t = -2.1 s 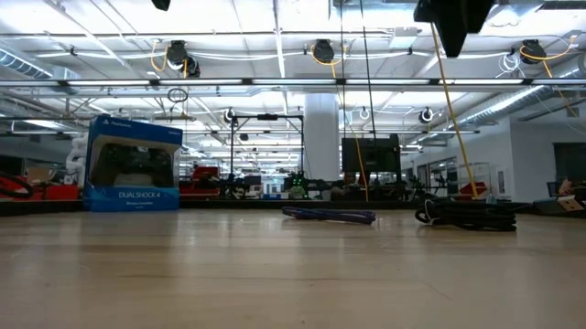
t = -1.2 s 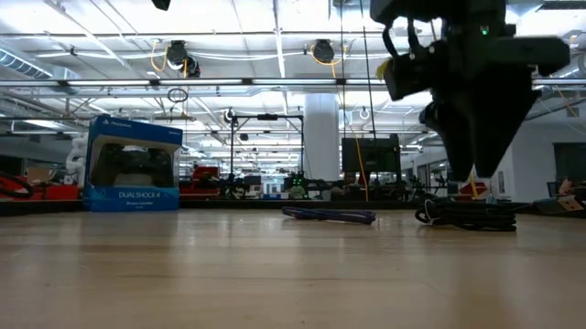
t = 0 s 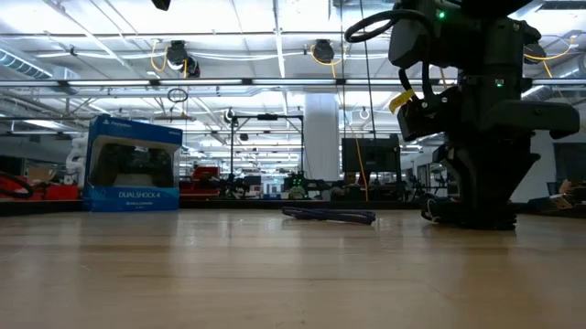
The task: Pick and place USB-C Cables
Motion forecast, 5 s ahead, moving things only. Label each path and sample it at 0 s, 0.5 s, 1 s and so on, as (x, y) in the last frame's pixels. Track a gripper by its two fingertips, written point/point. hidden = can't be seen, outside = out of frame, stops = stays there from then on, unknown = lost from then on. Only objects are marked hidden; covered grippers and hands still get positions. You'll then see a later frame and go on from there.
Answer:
coiled black USB cable: (472, 214) (468, 212) (467, 184) (462, 95) (482, 24) (506, 2) hidden hidden hidden hidden hidden
robot's right gripper: (476, 224)/(471, 223) (474, 222)/(471, 222) (466, 190)/(464, 191) (476, 103)/(472, 106) outside outside outside outside stops

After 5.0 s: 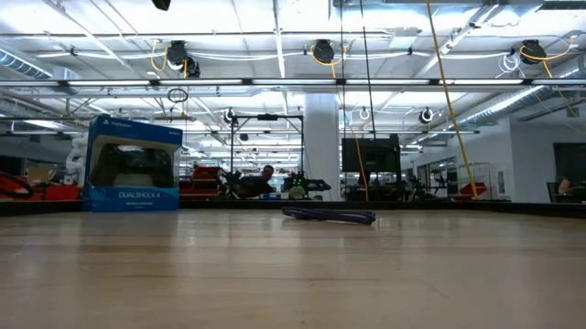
robot's right gripper: outside outside outside outside outside outside outside outside (492, 37)/(485, 49) (439, 95)/(439, 96) (431, 120)/(432, 118)

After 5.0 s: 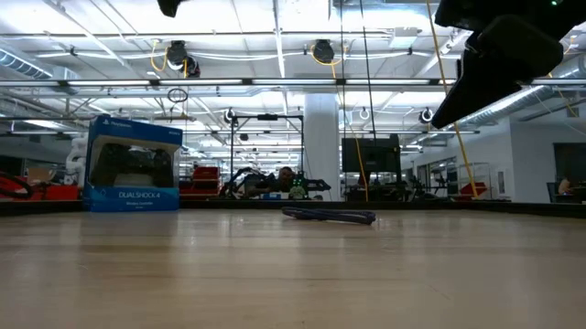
robot's left gripper: outside (251, 1)/outside (269, 0)/outside (278, 24)/(274, 17) (284, 25)/(281, 17) (308, 64)/(305, 62) (317, 142)/(311, 146) (326, 183)/(321, 190) (325, 203)/(319, 211) (322, 213)/(318, 219) (322, 216)/(321, 217)
robot's right gripper: (431, 120)/(432, 118) (409, 108)/(408, 108) (414, 84)/(412, 89) (428, 82)/(420, 89) (401, 72)/(401, 77) (396, 62)/(396, 69) (396, 63)/(396, 69) (396, 63)/(396, 70) (398, 62)/(397, 70) stops

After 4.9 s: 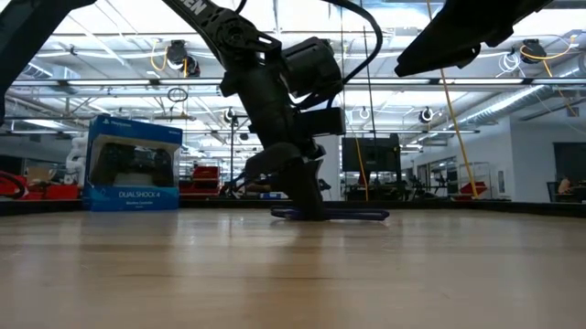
bundled purple USB cable: (330, 214) (331, 200) (338, 133) (299, 44) (223, 5) (241, 3) (260, 1) (287, 1) (294, 3) (301, 4) (303, 5)
robot's left gripper: (321, 216)/(321, 216) (323, 212)/(323, 213) (332, 140)/(331, 140) (299, 55)/(299, 55) (238, 9)/(237, 8) outside outside outside outside outside outside
robot's right gripper: (399, 62)/(398, 70) (408, 60)/(404, 72) (407, 52)/(404, 66) (414, 21)/(409, 39) (418, 13)/(412, 32) outside/(398, 12) outside outside outside outside outside

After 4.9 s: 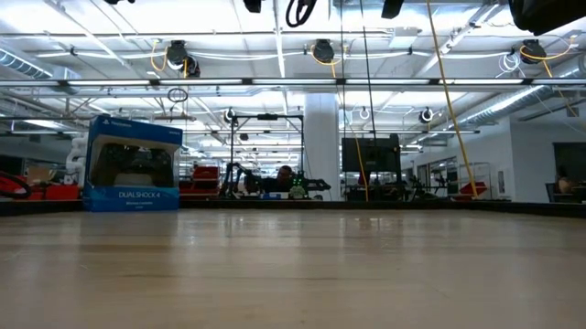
bundled purple USB cable: (302, 5) (305, 9) (385, 15) (470, 17) hidden hidden hidden hidden hidden hidden hidden

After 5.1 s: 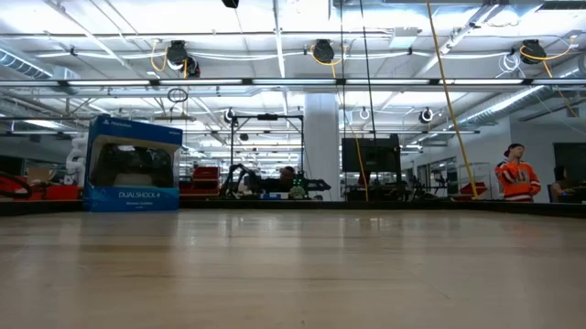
robot's left gripper: outside outside outside outside outside (284, 24)/(287, 15) (265, 52)/(265, 44) (248, 86)/(247, 82) (222, 96)/(222, 95) (188, 64)/(188, 64) (171, 47)/(171, 47)
robot's right gripper: outside outside outside outside (487, 14)/(481, 16) (459, 48)/(458, 48) (453, 72)/(453, 72) (448, 91)/(448, 91) stops

